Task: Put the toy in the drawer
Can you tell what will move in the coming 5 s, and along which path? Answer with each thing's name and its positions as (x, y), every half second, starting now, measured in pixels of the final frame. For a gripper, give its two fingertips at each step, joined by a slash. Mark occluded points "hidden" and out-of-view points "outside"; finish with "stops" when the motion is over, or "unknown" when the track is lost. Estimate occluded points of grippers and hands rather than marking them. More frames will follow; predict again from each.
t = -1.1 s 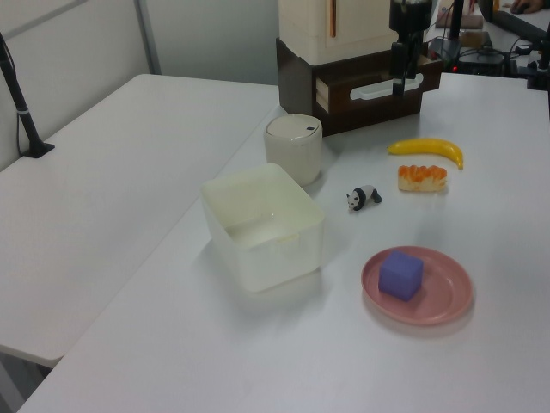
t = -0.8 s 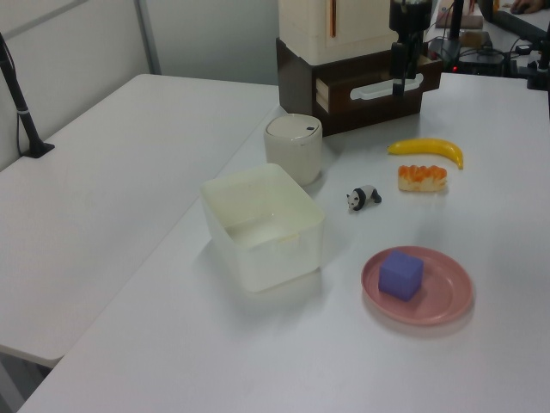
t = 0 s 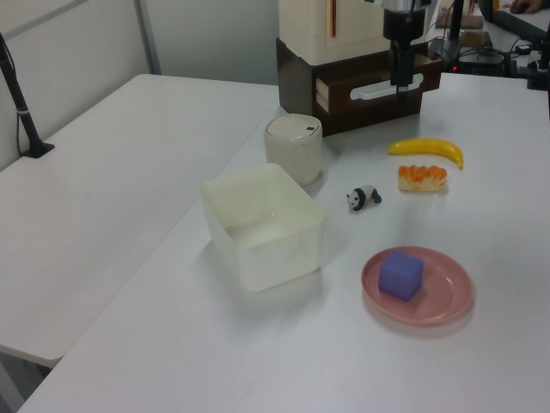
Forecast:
panda toy: (363, 198) (363, 198) (363, 198) (362, 197) (358, 166) (352, 108) (362, 69) (372, 60) (372, 76) stops
gripper: (395, 86)/(400, 102) (373, 117)/(385, 135) (356, 168)/(370, 188) (359, 185)/(369, 199) (354, 180)/(359, 187) (353, 100)/(356, 108) (369, 61)/(371, 70) (373, 47)/(375, 57) (363, 47)/(365, 69) (346, 80)/(342, 99) (363, 96)/(354, 114)

